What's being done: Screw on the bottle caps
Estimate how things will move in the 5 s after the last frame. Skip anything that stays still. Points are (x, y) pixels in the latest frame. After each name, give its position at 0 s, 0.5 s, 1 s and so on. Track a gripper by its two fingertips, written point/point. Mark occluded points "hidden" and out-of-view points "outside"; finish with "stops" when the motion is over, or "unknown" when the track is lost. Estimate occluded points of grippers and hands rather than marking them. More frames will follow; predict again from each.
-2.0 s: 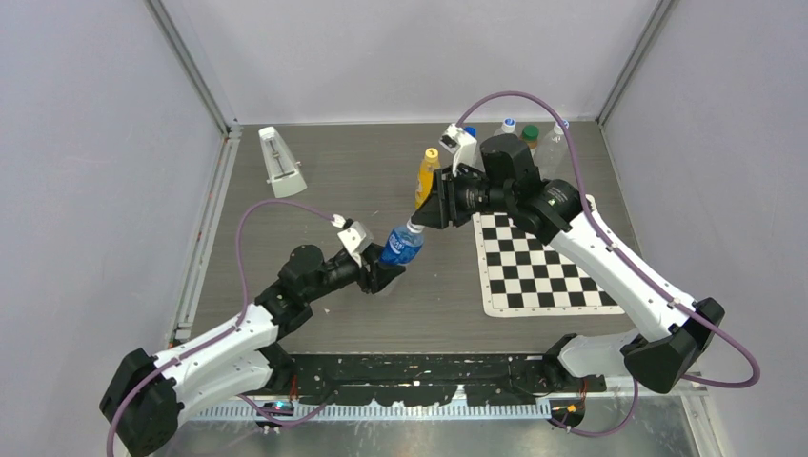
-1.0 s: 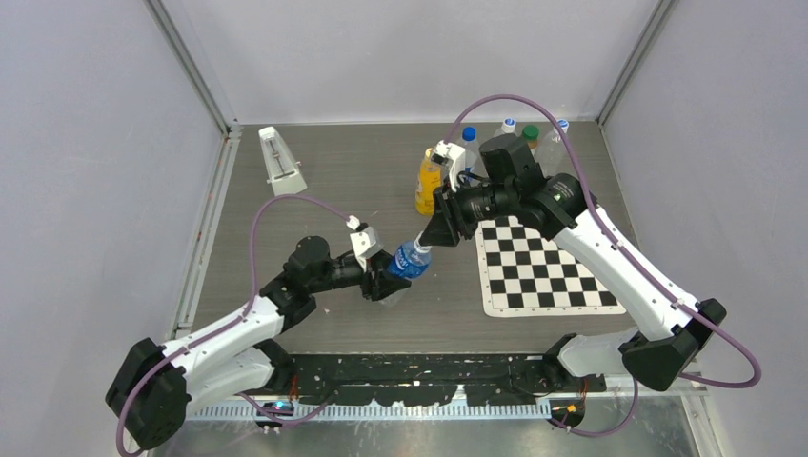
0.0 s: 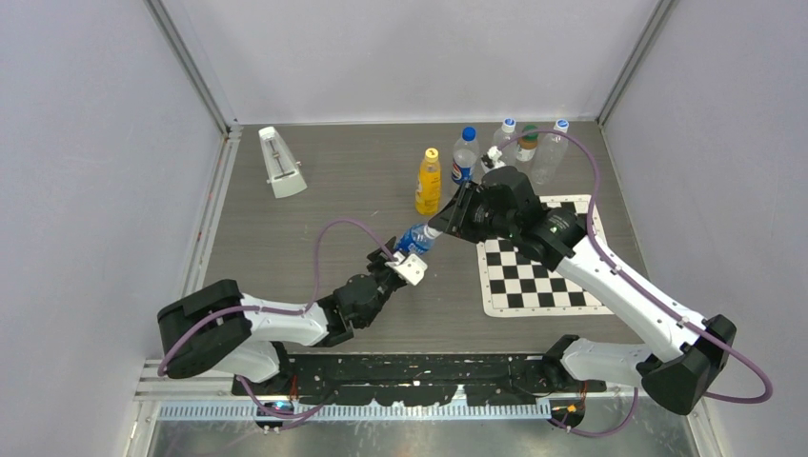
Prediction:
clear bottle with blue label: (405, 249) (390, 235) (379, 240) (374, 262) (376, 279) (377, 279) (360, 278) (348, 273) (352, 272) (368, 279) (354, 274)
white bottle cap: (432, 231) (441, 255) (457, 268) (465, 273) (465, 273) (465, 273) (465, 273) (462, 268) (456, 266) (457, 269) (459, 272)
robot's left gripper: (398, 237)/(412, 249) (391, 231)/(408, 241) (368, 238)/(384, 246) (362, 259)/(377, 267) (365, 278)/(380, 286) (366, 276)/(390, 288) (366, 266)/(397, 278) (396, 259)/(422, 266) (429, 258)/(446, 262) (441, 257)/(452, 259) (446, 259)/(454, 261)
robot's right gripper: (431, 224)/(442, 228) (430, 201)/(462, 207) (444, 215)/(479, 201) (458, 260)/(492, 255) (469, 260)/(492, 263) (467, 264)/(483, 268) (469, 272)/(479, 275) (472, 271)/(473, 271) (463, 265)/(464, 265) stops

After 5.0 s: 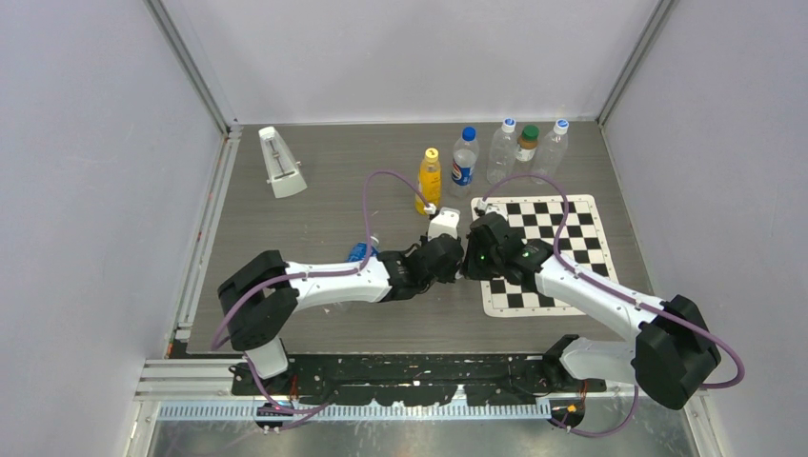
white bottle cap: (460, 273) (457, 271) (444, 263) (431, 255) (418, 245) (406, 222) (413, 215) stops
robot's left gripper: (446, 260)/(455, 262) (448, 266)/(457, 268) (450, 267)/(456, 269) (441, 265)/(442, 265) (407, 240)/(408, 240) (400, 222)/(401, 221) (409, 214)/(409, 213) stops
robot's right gripper: (463, 271)/(464, 271) (464, 272)/(465, 272) (464, 270)/(465, 270) (453, 267)/(466, 268) (435, 235)/(453, 233) (422, 221)/(435, 210) (417, 219)/(421, 200) (420, 222)/(418, 201) (419, 225)/(414, 207) stops

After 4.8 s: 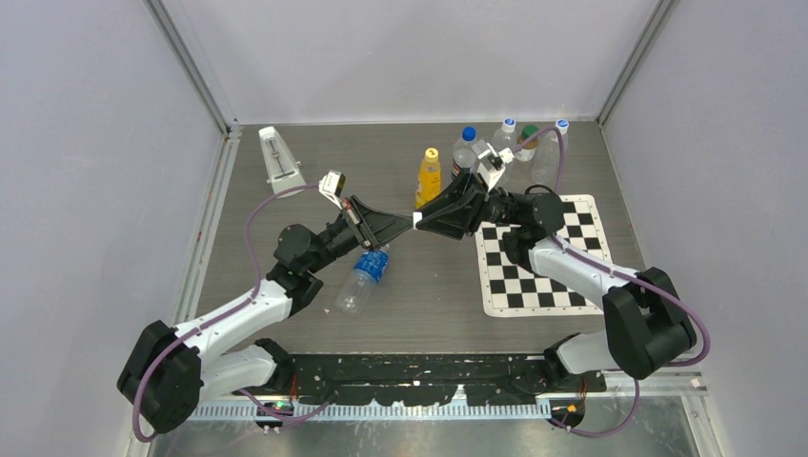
clear bottle with blue label: (364, 279) (358, 277) (362, 270) (367, 263) (372, 256) (376, 250) (381, 250) (385, 257) (387, 261) stops
white bottle cap: (417, 220) (422, 211) (428, 215) (433, 219) (439, 222) (444, 226) (442, 232) (436, 239) (431, 244) (428, 248) (424, 248)
robot's left gripper: (414, 218)/(414, 218) (373, 224)/(390, 222) (340, 256)/(377, 264) (347, 265)/(381, 277) (353, 267)/(374, 274) (364, 234)/(382, 251) (384, 235)/(395, 260) (391, 241)/(399, 267) (392, 246)/(400, 271) (392, 249)/(400, 274) (394, 256)/(401, 281)
robot's right gripper: (417, 223)/(414, 213) (422, 212)/(422, 204) (432, 229)/(437, 224) (434, 233)/(439, 227) (436, 239)/(441, 234) (444, 235)/(449, 227) (443, 244)/(445, 234) (439, 248)/(439, 237) (431, 249)/(432, 238) (429, 253)/(429, 241) (428, 255)/(428, 243)

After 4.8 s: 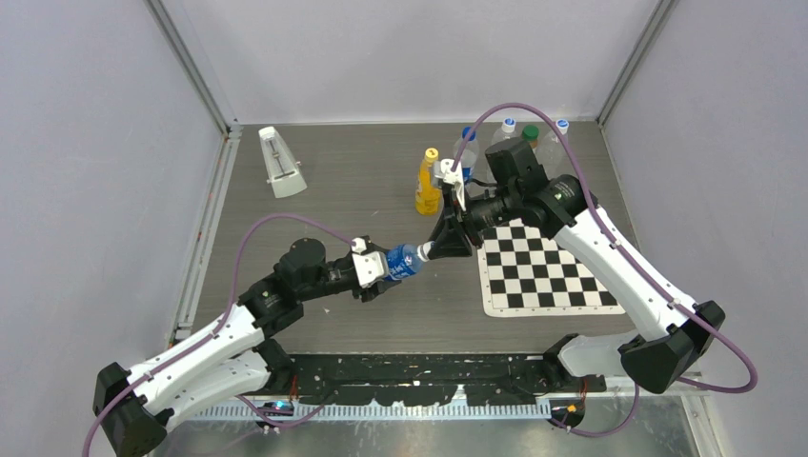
clear bottle with blue label: (390, 266) (391, 262) (391, 258) (388, 255) (385, 252) (391, 257) (396, 253) (395, 248) stops
white bottle cap: (425, 250) (422, 244) (419, 238) (415, 233) (412, 228) (415, 231) (419, 227) (419, 222) (420, 220) (424, 222) (435, 228)
robot's left gripper: (393, 254)/(401, 278) (394, 258)/(402, 282) (391, 247)/(401, 269) (385, 235)/(398, 255) (384, 240)/(398, 260) (394, 248)/(406, 268) (398, 241)/(410, 261) (396, 230)/(410, 249) (395, 229)/(408, 249) (395, 228)/(410, 247) (386, 237)/(402, 253)
robot's right gripper: (429, 255)/(428, 243) (426, 254)/(426, 243) (419, 242)/(424, 234) (411, 222)/(419, 220) (410, 225)/(417, 221) (414, 229)/(418, 223) (417, 225)/(423, 220) (416, 212)/(424, 209) (417, 215)/(426, 213) (412, 213)/(429, 212) (411, 211)/(437, 206)

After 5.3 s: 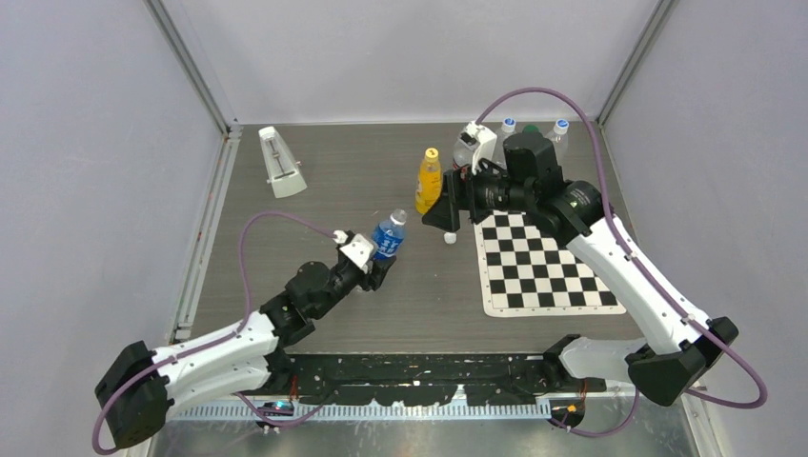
clear bottle with blue label: (384, 246) (372, 262) (367, 280) (375, 281) (384, 285) (379, 282) stops
white bottle cap: (449, 236) hidden hidden hidden hidden (434, 269) (426, 262) (420, 256) hidden hidden hidden
robot's left gripper: (376, 240)/(394, 255) (366, 261)/(384, 271) (362, 276)/(380, 283) (361, 268)/(391, 277) (358, 258)/(392, 268) (355, 253)/(389, 264) (344, 264)/(380, 271) (338, 274)/(375, 276) (402, 255)/(429, 264) (425, 254)/(438, 258) (422, 254)/(434, 258)
robot's right gripper: (425, 218)/(449, 205) (445, 237)/(479, 232) (446, 218)/(470, 219) (440, 211)/(459, 213) (442, 212)/(447, 213) (433, 250)/(436, 252) (430, 265)/(449, 277) (449, 264)/(476, 276) (468, 249)/(497, 258) (487, 250)/(520, 261) (487, 255)/(520, 265)

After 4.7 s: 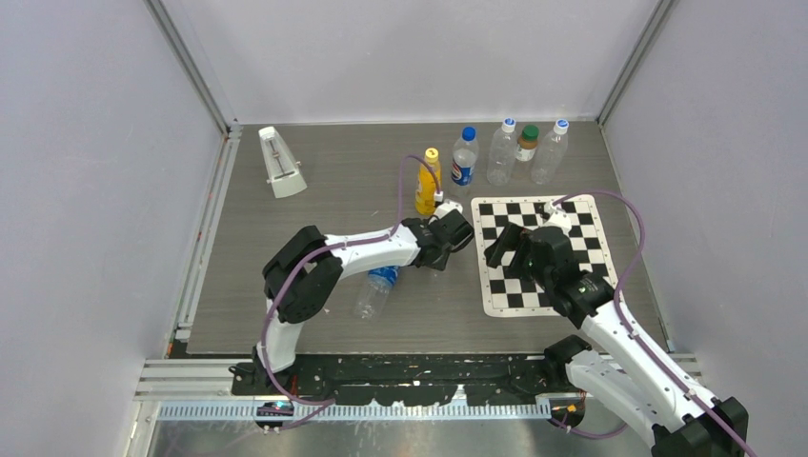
white bottle cap: hidden hidden hidden hidden (424, 216) (427, 214) (431, 215) (432, 215) (436, 222) (441, 253) (447, 283)
robot's left gripper: (423, 255)/(435, 260) (423, 257)/(431, 260) (426, 257)/(428, 258) (420, 226)/(421, 226) (424, 214)/(424, 213) (428, 210)/(429, 210) (431, 211)/(431, 210) (431, 213)/(431, 212) (398, 220)/(413, 212) (333, 248)/(372, 250) (347, 265)/(384, 270)
robot's right gripper: (488, 251)/(521, 262) (486, 255)/(520, 266) (480, 248)/(509, 255) (452, 237)/(475, 233) (432, 219)/(443, 203) (429, 224)/(434, 203) (430, 226)/(433, 207) (432, 219)/(433, 212) (433, 223)/(437, 217) (438, 258)/(446, 255) (444, 282)/(454, 277)

